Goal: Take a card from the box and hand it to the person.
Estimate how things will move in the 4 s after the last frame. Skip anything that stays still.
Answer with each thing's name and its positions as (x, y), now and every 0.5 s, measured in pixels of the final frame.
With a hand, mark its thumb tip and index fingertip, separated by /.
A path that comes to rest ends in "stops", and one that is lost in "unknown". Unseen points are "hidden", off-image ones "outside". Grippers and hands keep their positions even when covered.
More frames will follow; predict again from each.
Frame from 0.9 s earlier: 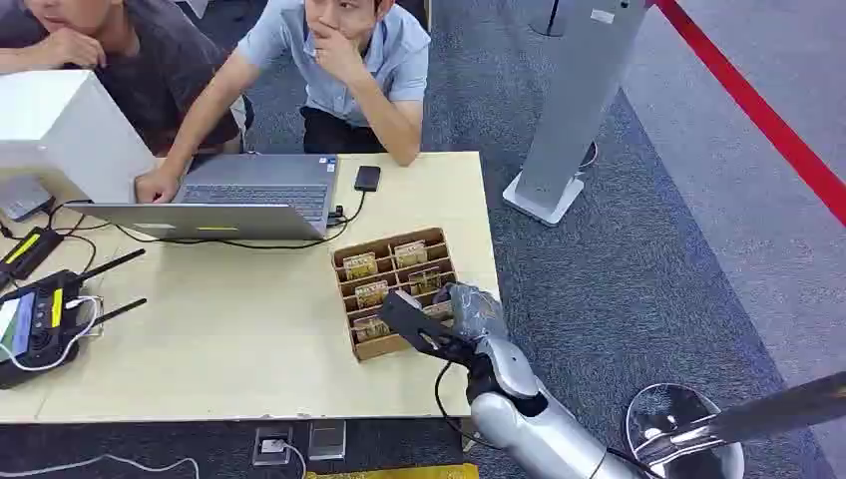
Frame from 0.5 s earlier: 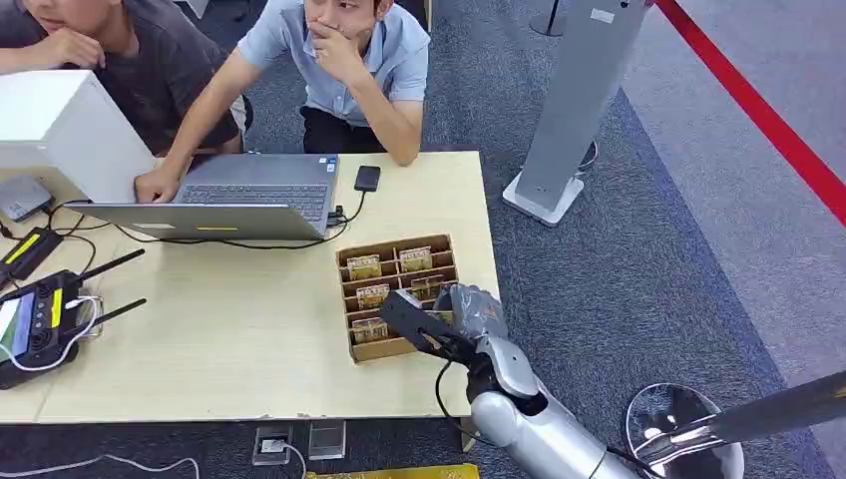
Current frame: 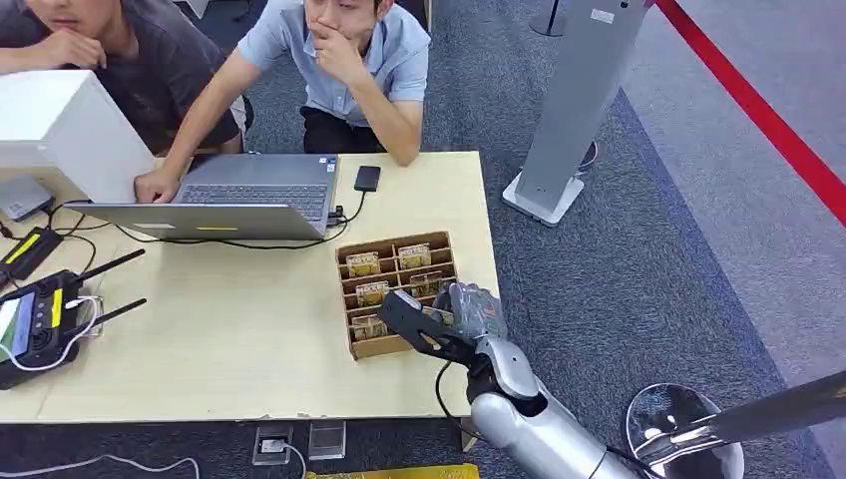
small gold card: (438, 315) (434, 303) (431, 272) (431, 226) (432, 188) (434, 185) (422, 168) (401, 202) (389, 222)
robot hand: (436, 324)/(434, 306) (432, 312)/(431, 294) (429, 280)/(429, 262) (430, 235)/(428, 216) (432, 197)/(428, 178) (435, 199)/(431, 175) (432, 199)/(433, 149) (435, 218)/(472, 158) (438, 229)/(496, 164)
right hand of person in blue shirt: (354, 41)/(312, 23) (356, 41)/(313, 24) (350, 29)/(306, 30) (390, 76)/(383, 75) (424, 149)/(451, 142) (422, 195)/(434, 184) (400, 177)/(419, 169) (384, 201)/(399, 206) (374, 216)/(387, 229)

